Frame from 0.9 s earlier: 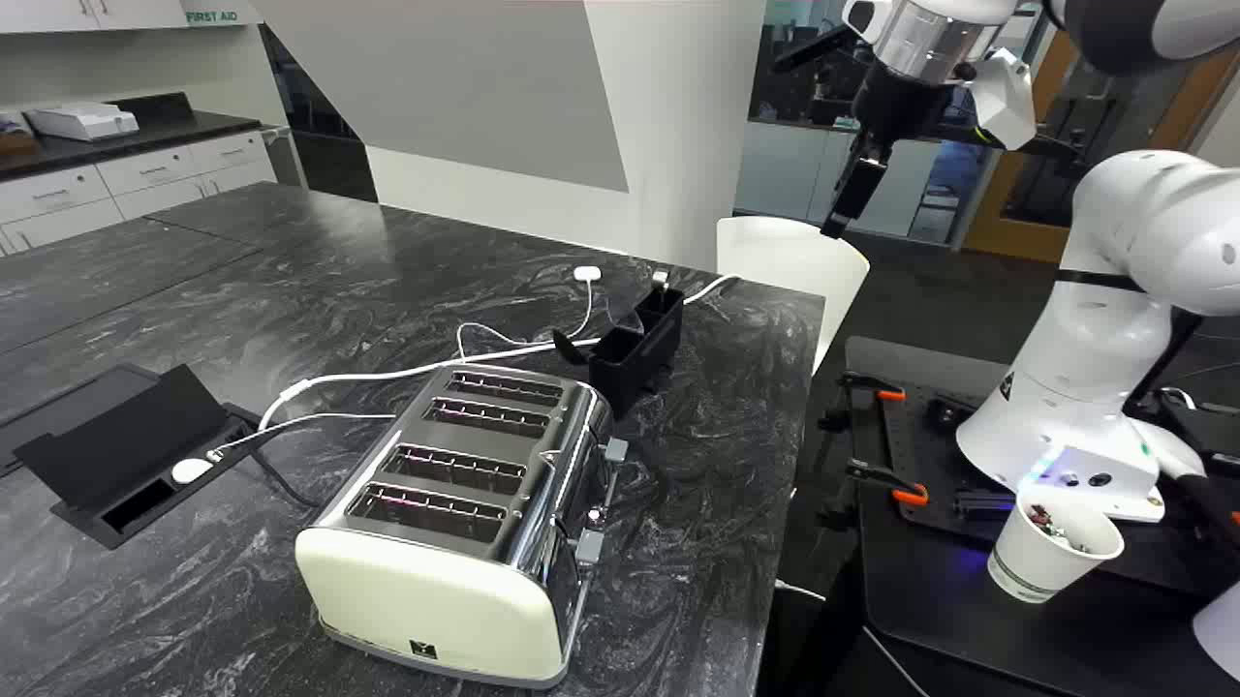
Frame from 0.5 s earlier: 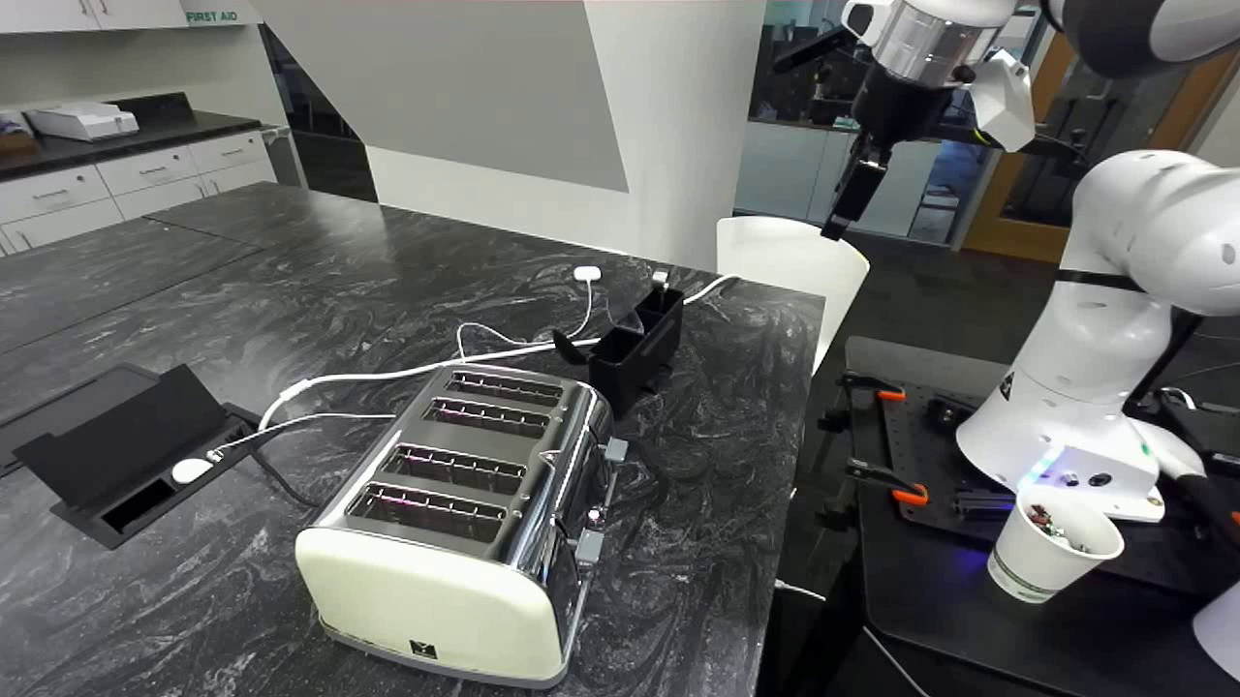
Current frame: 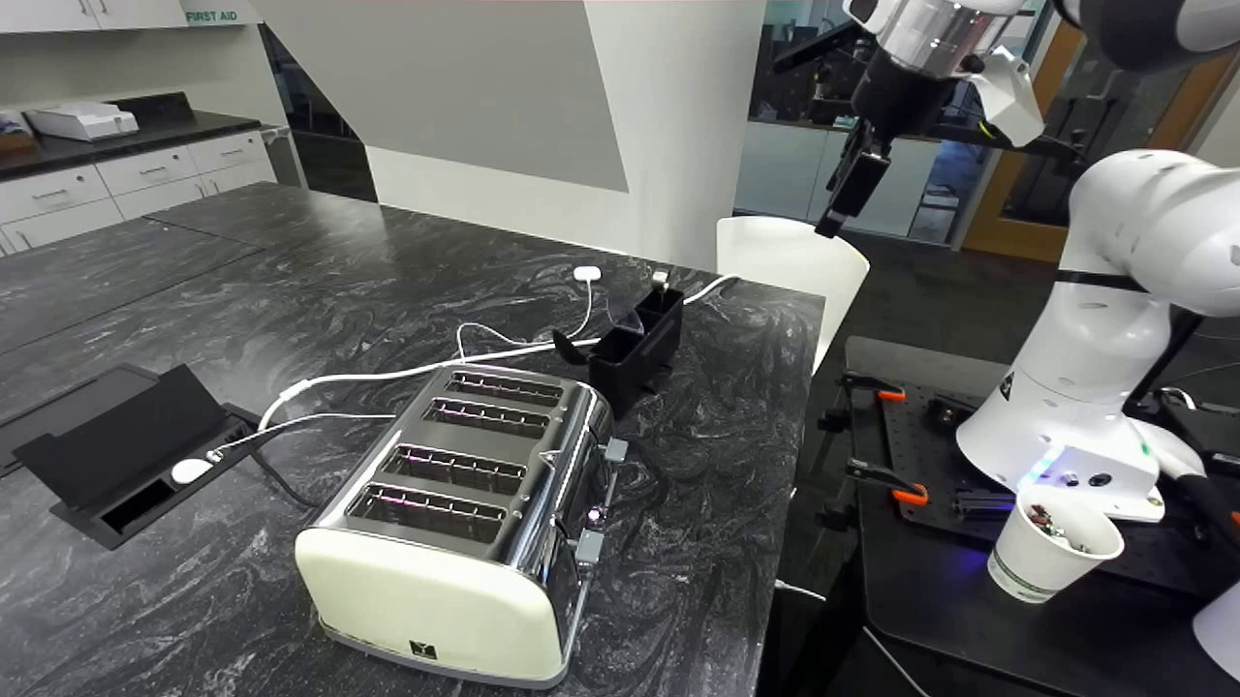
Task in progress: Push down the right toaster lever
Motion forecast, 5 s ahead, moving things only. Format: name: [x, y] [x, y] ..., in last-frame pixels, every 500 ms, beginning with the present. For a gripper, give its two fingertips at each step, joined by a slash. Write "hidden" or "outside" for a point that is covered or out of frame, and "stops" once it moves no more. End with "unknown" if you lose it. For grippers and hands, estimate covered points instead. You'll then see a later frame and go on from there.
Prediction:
gray toaster lever: [616, 449] [616, 449] [616, 449] [616, 449] [616, 449] [616, 449] [616, 449] [616, 451] [616, 458] [614, 468] [614, 483]
gripper: [830, 191]/[822, 231] [779, 208]/[794, 253] [713, 296]/[724, 339] [675, 367]/[676, 379] [646, 417]/[646, 417] [640, 433]/[640, 434] [628, 433]/[628, 434] [618, 440]/[618, 440] [616, 449]/[616, 449] [616, 458]/[616, 458] [615, 474]/[615, 475]

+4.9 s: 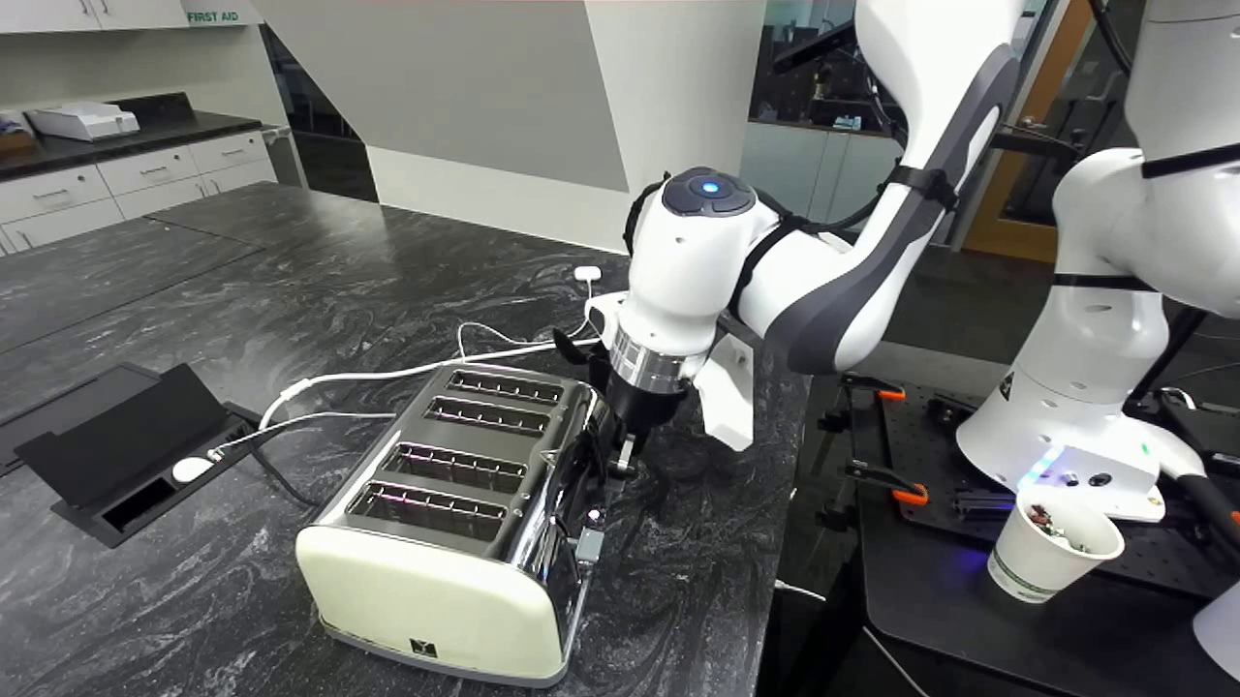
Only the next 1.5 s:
gripper: [615, 473]/[615, 474] [616, 476]/[615, 477] [611, 444]/[610, 445] [657, 364]/[657, 364]

